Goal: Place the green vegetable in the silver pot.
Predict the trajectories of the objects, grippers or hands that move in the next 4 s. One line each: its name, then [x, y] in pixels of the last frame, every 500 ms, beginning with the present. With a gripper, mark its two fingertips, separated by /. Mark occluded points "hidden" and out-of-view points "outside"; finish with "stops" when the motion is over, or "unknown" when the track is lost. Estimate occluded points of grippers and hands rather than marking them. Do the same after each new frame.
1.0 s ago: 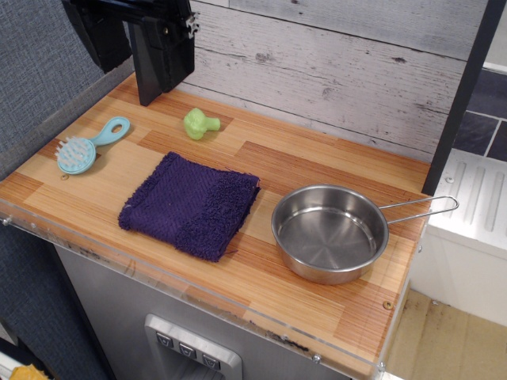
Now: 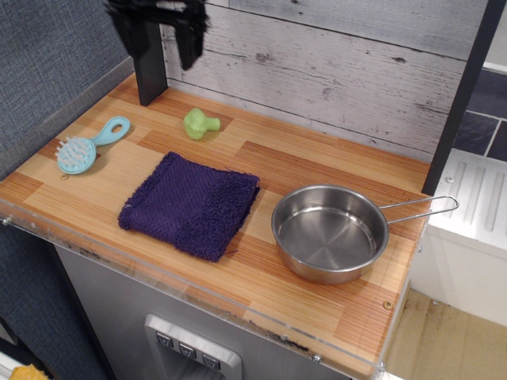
green toy broccoli: [200, 124] [200, 124] [199, 124] [198, 122] [247, 113] [279, 178] [293, 212] [306, 226] [320, 239]
black robot gripper: [139, 55]/[189, 67] [166, 101]/[212, 112] [178, 123]/[219, 133] [178, 129]/[212, 138] [223, 124]/[261, 134] [253, 184]/[290, 204] [264, 196]/[303, 222] [276, 186]/[318, 214] [288, 175]/[332, 206]

